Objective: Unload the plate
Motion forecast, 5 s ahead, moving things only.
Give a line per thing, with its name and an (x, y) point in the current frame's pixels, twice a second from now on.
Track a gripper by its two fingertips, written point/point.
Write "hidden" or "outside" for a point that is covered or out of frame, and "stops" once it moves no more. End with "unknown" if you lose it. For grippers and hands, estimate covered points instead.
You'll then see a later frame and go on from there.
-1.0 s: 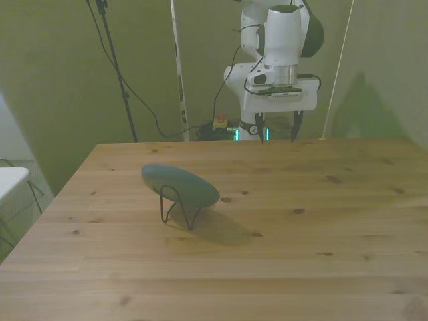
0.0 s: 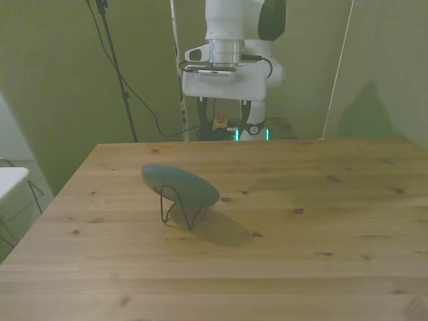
green plate: (181, 185) (181, 185) (181, 185) (181, 185) (181, 185) (181, 185) (181, 185) (180, 186) (179, 186) (187, 187) (200, 180)
black wire plate stand: (183, 205) (183, 205) (183, 205) (183, 205) (183, 205) (183, 205) (183, 205) (183, 206) (183, 206) (189, 204) (195, 203)
gripper: (208, 133)/(238, 136) (184, 135)/(215, 139) (153, 127)/(189, 131) (125, 146)/(165, 150) (127, 156)/(167, 154) (124, 169)/(161, 165) (137, 179)/(172, 173) (137, 178)/(172, 171) (146, 179)/(164, 175) (157, 177)/(158, 177) (162, 171)/(162, 171)

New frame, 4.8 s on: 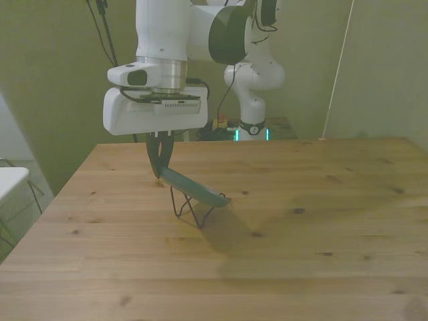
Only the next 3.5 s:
green plate: (194, 187) (209, 169) (247, 162) (277, 169) (273, 187) (269, 192) (266, 194) (264, 195)
gripper: (160, 174)/(160, 174) (166, 164)/(166, 164) (222, 134)/(222, 134) (254, 170)/(254, 170) (243, 189)/(243, 189) (234, 201)/(234, 201) stops

